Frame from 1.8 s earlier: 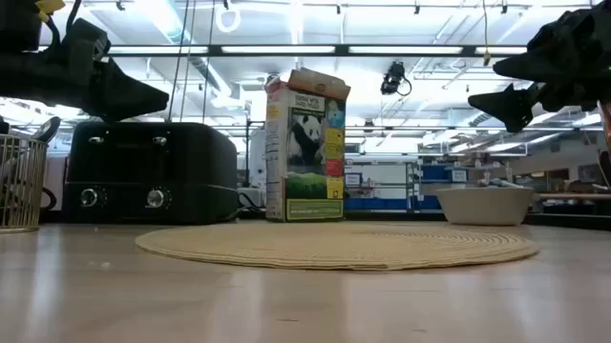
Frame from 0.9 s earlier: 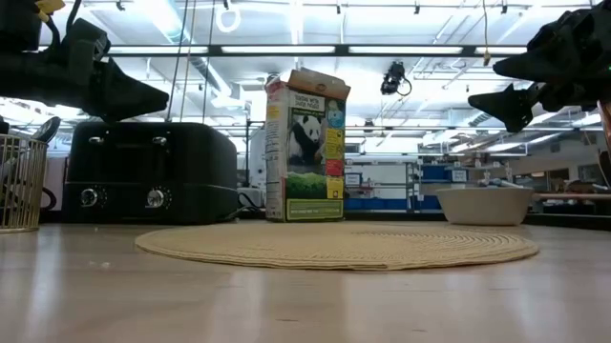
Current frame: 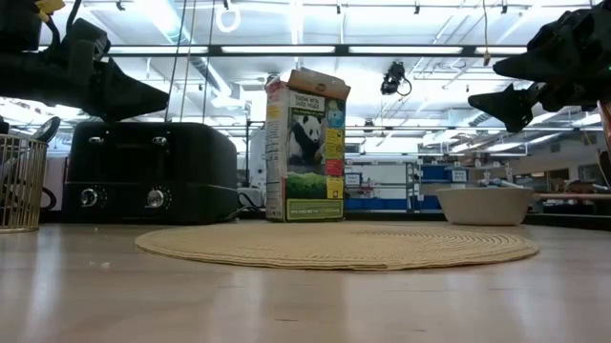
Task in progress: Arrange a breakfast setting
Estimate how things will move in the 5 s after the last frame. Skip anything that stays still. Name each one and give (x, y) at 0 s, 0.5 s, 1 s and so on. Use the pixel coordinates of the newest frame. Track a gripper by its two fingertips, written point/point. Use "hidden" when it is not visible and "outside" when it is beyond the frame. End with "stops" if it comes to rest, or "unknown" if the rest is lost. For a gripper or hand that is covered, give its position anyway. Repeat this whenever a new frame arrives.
panda cereal box: (305, 148) (305, 148) (305, 148) (305, 148) (305, 148) (305, 148) (305, 148) (304, 148) (303, 148) (305, 148) (308, 52)
robot's left gripper: (168, 107)/(168, 100) (170, 96)/(169, 85) (170, 56)/(166, 30) outside outside (278, 1)/outside (291, 52)/(311, 38) (307, 69)/(324, 62) (300, 102)/(315, 102) (312, 94)/(312, 94) outside
robot's right gripper: (486, 72)/(465, 103) (486, 72)/(465, 103) (486, 72)/(465, 103) (486, 72)/(465, 103) (486, 32)/(464, 71) outside/(485, 6) outside outside outside/(412, 7) outside/(412, 12) outside/(417, 33)

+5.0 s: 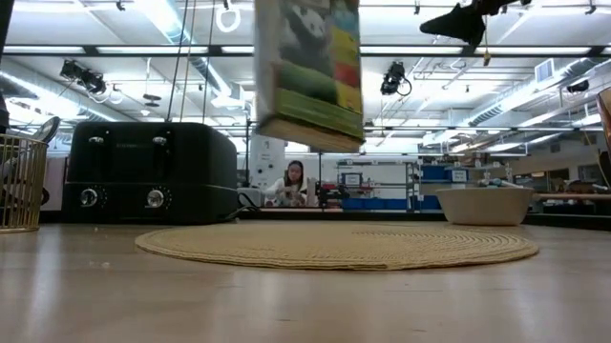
panda cereal box: (308, 52) (208, 65) (198, 81) (187, 97) (177, 112) (174, 115) stops
beige bowl: (484, 206) (484, 206) (484, 206) (484, 206) (484, 206) (484, 206) (484, 206) (484, 206) (484, 206) (471, 189) (441, 176)
robot's left gripper: outside outside (193, 14)/(193, 14) outside (192, 44)/(192, 44) (179, 51)/(183, 52) (185, 26)/(199, 15) outside outside outside outside
robot's right gripper: outside/(417, 33) (416, 16)/(414, 46) (416, 22)/(412, 52) (400, 33)/(403, 59) (393, 50)/(397, 73) (405, 93)/(419, 112) (407, 110)/(424, 126) (429, 138)/(449, 141) (453, 204)/(469, 201) (456, 206)/(457, 206) (431, 124)/(431, 124)

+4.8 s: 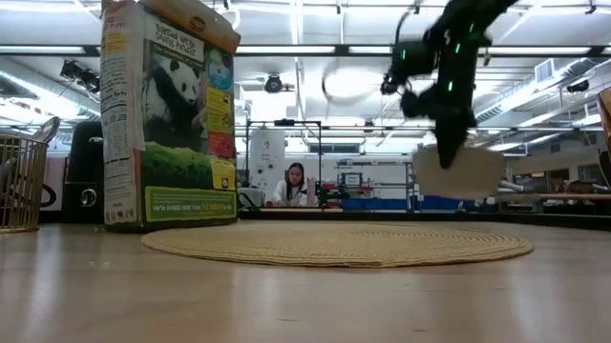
beige bowl: (458, 172) (416, 181) (373, 190) (330, 199) (329, 199) (328, 200) (327, 200) (329, 200) (335, 199) stops
robot's right gripper: (444, 166)/(444, 166) (406, 107)/(406, 107) (387, 189)/(387, 189) (392, 202)/(387, 200) (403, 201)/(393, 199) (377, 124)/(354, 120) (352, 155)/(337, 153) (365, 179)/(348, 176) (347, 139)/(333, 138) (449, 137)/(435, 138) (425, 181)/(415, 180)

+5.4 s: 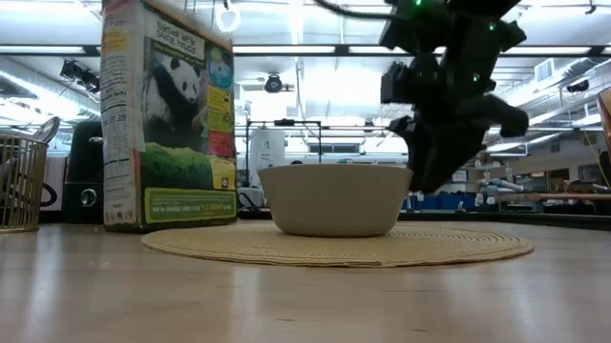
panda cereal box: (170, 114) (168, 114) (161, 112) (181, 67) (221, 2) hidden hidden hidden hidden hidden hidden
robot's left gripper: (149, 4)/outside (150, 16)/(155, 4) (147, 62)/(151, 59) (165, 13)/(165, 12) outside outside outside outside outside outside outside
robot's right gripper: (422, 193)/(412, 191) (418, 158)/(410, 158) (376, 83)/(371, 90) outside/(316, 24) outside outside/(371, 16) outside outside outside outside outside

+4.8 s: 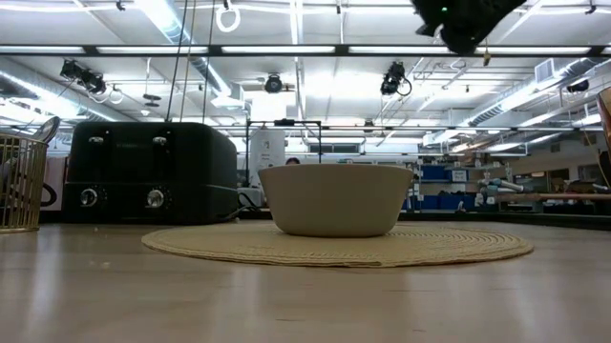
panda cereal box: hidden (396, 0) (416, 0) (432, 7) (437, 17) (436, 38) (434, 62) (443, 53) (451, 44) (459, 27) (459, 4)
robot's right gripper: outside outside outside outside outside/(462, 8) (487, 7)/(462, 36) (478, 11)/(454, 38) (477, 22)/(458, 45) (482, 7)/(465, 28) outside/(480, 3) outside

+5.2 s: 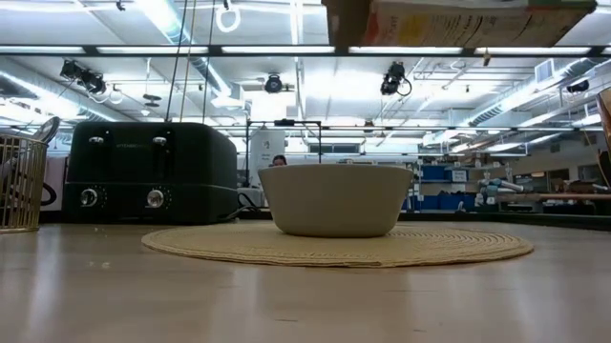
panda cereal box: (458, 0) hidden hidden hidden hidden hidden hidden (355, 0) (391, 33) (372, 99) (366, 115)
robot's left gripper: outside outside outside outside outside outside outside outside (368, 34)/(369, 27) (353, 109)/(355, 105) (349, 114)/(352, 111)

